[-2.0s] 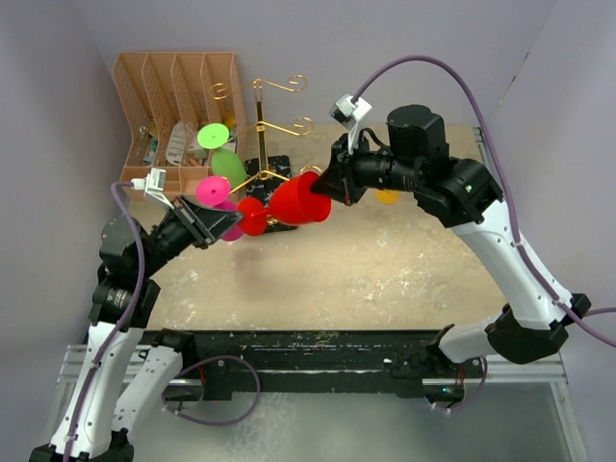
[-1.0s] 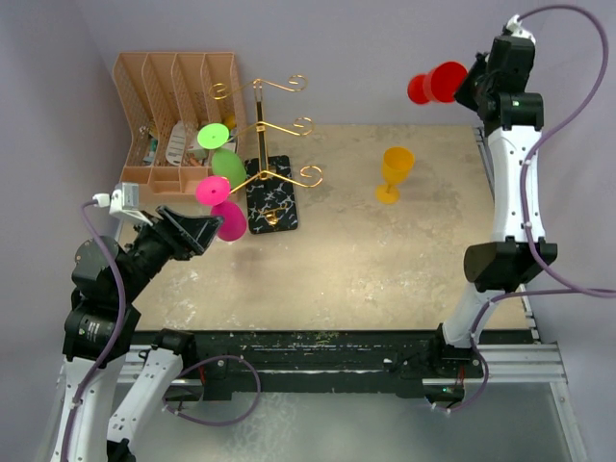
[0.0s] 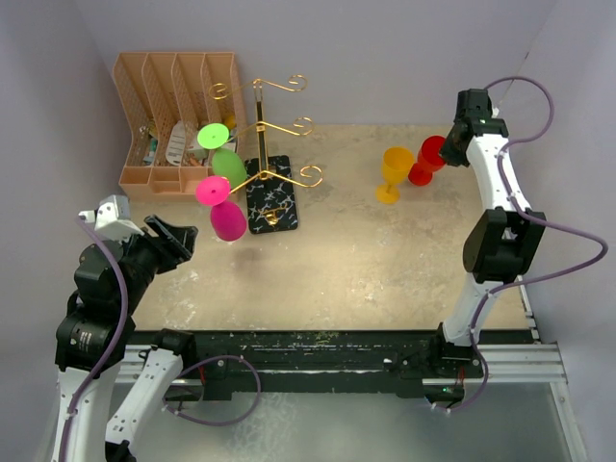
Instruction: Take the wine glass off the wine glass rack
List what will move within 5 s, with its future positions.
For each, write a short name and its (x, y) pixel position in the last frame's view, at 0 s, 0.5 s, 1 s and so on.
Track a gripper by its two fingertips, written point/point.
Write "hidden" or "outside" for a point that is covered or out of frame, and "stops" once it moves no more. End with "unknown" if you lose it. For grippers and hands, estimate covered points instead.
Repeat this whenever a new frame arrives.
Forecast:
red wine glass: (428, 160) (422, 171) (424, 170) (427, 170) (427, 170) (427, 170) (427, 170) (427, 170) (427, 170) (427, 170) hidden
robot's left gripper: (175, 234)/(195, 227) (171, 237)/(191, 230) (167, 240)/(188, 233) (163, 246)/(185, 237) (161, 250)/(183, 240) (160, 251)/(185, 240) (158, 251)/(187, 239) (158, 251)/(186, 238) (170, 225)/(199, 211) (163, 149)/(192, 142) (134, 128)/(144, 106)
robot's right gripper: (449, 163)/(449, 163) (440, 173)/(442, 174) (439, 164)/(449, 169) (400, 119)/(409, 122) (261, 141)/(269, 139) (233, 160)/(242, 155) (229, 165)/(239, 160) (222, 183)/(232, 177) (245, 154)/(257, 148) (291, 143)/(306, 135) (315, 145)/(331, 137)

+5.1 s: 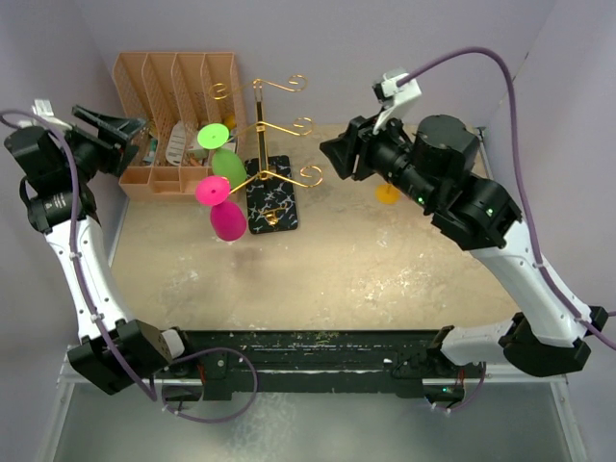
pink wine glass: (222, 209) (222, 209) (222, 209) (222, 209) (220, 208) (219, 208) (222, 205) (226, 201) (230, 190) (227, 164) (223, 141)
robot's left gripper: (138, 142)/(144, 119) (185, 192)/(191, 180) (193, 200)/(199, 187) (195, 198)/(199, 188) (198, 191)/(200, 184) (202, 188)/(202, 188) (202, 183)/(202, 183) (204, 181)/(204, 181) (213, 169)/(213, 169) (208, 144)/(208, 144) (197, 121)/(197, 121)
robot's right gripper: (322, 142)/(339, 134) (326, 151)/(343, 143) (321, 163)/(337, 156) stops

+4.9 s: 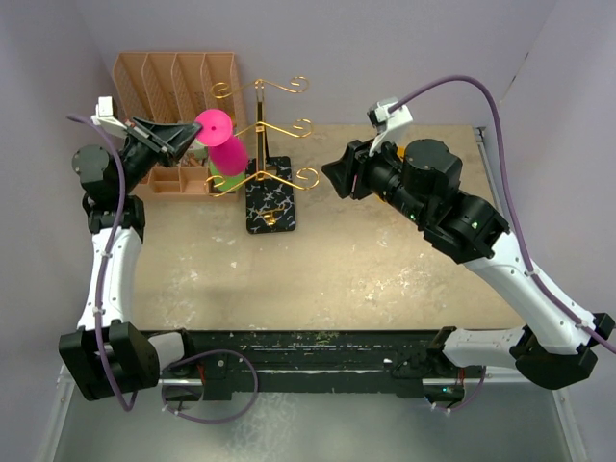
pink wine glass: (222, 143) (227, 129) (227, 135) (226, 141) (232, 165) (232, 165) (232, 166) (232, 167) (232, 168) (235, 166) (272, 122)
robot's left gripper: (198, 124)/(198, 124) (189, 117)/(189, 117) (180, 128)/(180, 128) (177, 143)/(177, 143) (181, 179)/(181, 179) (184, 178)/(184, 178) (183, 179)/(183, 179) (181, 183)/(181, 183) (181, 185)/(181, 185) (179, 180)/(179, 180) (198, 175)/(176, 194)
robot's right gripper: (324, 165)/(340, 158) (318, 168)/(337, 156) (298, 154)/(317, 135) (306, 158)/(307, 131) (298, 169)/(287, 147) (297, 171)/(282, 152) (295, 175)/(279, 156) (298, 172)/(284, 154) (289, 174)/(272, 153) (272, 170)/(271, 169) (312, 140)/(311, 140)

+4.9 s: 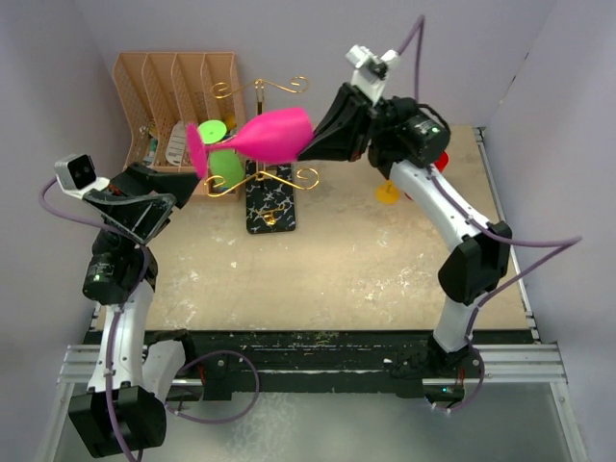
pink wine glass: (255, 140) (381, 9) (452, 91) (444, 149) (430, 175) (415, 203) (407, 212) (400, 215) (397, 216) stops
robot's left gripper: (195, 173)/(173, 193) (207, 160)/(206, 165) (159, 160)/(178, 155) (162, 168)/(181, 161) (160, 168)/(180, 161) (162, 172)/(182, 166) (162, 173)/(181, 166) (163, 179)/(187, 171) (165, 183)/(188, 174) (169, 184)/(191, 175) (176, 167)/(188, 152)
robot's right gripper: (298, 152)/(297, 152) (398, 35)/(398, 35) (445, 106)/(445, 106) (438, 168)/(439, 168) (403, 197)/(403, 197) (401, 213)/(402, 213) (393, 216)/(393, 216) (390, 218)/(390, 217) (393, 210)/(399, 209) (411, 162)/(441, 161) (405, 170)/(431, 168)

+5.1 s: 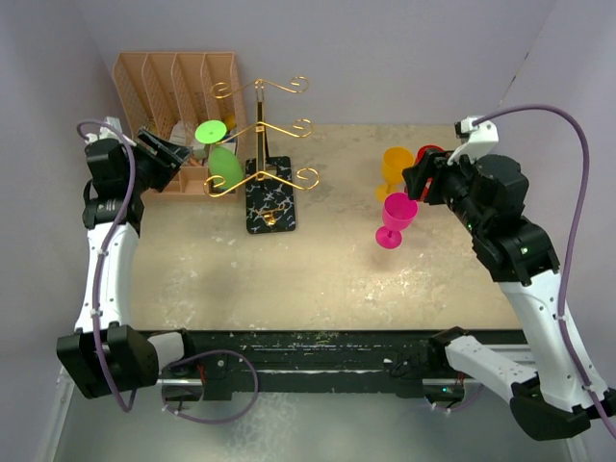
green wine glass: (220, 155) (220, 155) (220, 155) (218, 155) (215, 151) (225, 145) (230, 131) (222, 124) (213, 117) (211, 124) (205, 152)
robot's left gripper: (179, 165)/(190, 149) (191, 151)/(197, 135) (196, 141)/(199, 130) (202, 128)/(202, 128) (201, 120)/(201, 120) (212, 121)/(212, 121) (212, 101)/(212, 101) (195, 83)/(195, 83) (166, 73)/(166, 73) (169, 116)/(169, 116) (152, 156)/(152, 156)
robot's right gripper: (406, 169)/(432, 167) (409, 167)/(435, 165) (409, 167)/(434, 165) (409, 167)/(433, 165) (409, 168)/(433, 166) (409, 168)/(434, 166) (408, 168)/(432, 166) (401, 167)/(425, 164) (370, 174)/(389, 165) (330, 174)/(331, 157) (306, 165)/(296, 144)

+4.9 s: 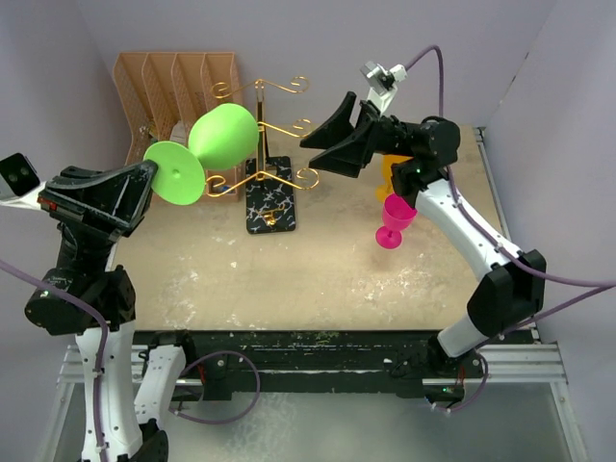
green wine glass: (205, 151) (208, 156) (212, 162) (215, 160) (303, 86) (382, 63) (412, 123) (441, 184) (450, 212) (446, 215) (441, 218)
robot's left gripper: (151, 155)/(151, 155) (157, 156)/(157, 156) (158, 163)/(158, 163) (152, 160)/(152, 160) (179, 155)/(163, 158) (192, 135)/(195, 133) (176, 158)/(191, 156) (173, 170)/(192, 170) (174, 179)/(194, 179) (172, 179)/(192, 179) (176, 169)/(196, 167)
robot's right gripper: (309, 163)/(300, 144) (283, 166)/(268, 142) (270, 171)/(252, 149) (260, 169)/(260, 169) (323, 129)/(323, 129) (445, 104)/(446, 104) (457, 176)/(457, 176) (452, 205)/(453, 205) (435, 210)/(435, 210) (433, 213)/(433, 213) (431, 216)/(431, 216)

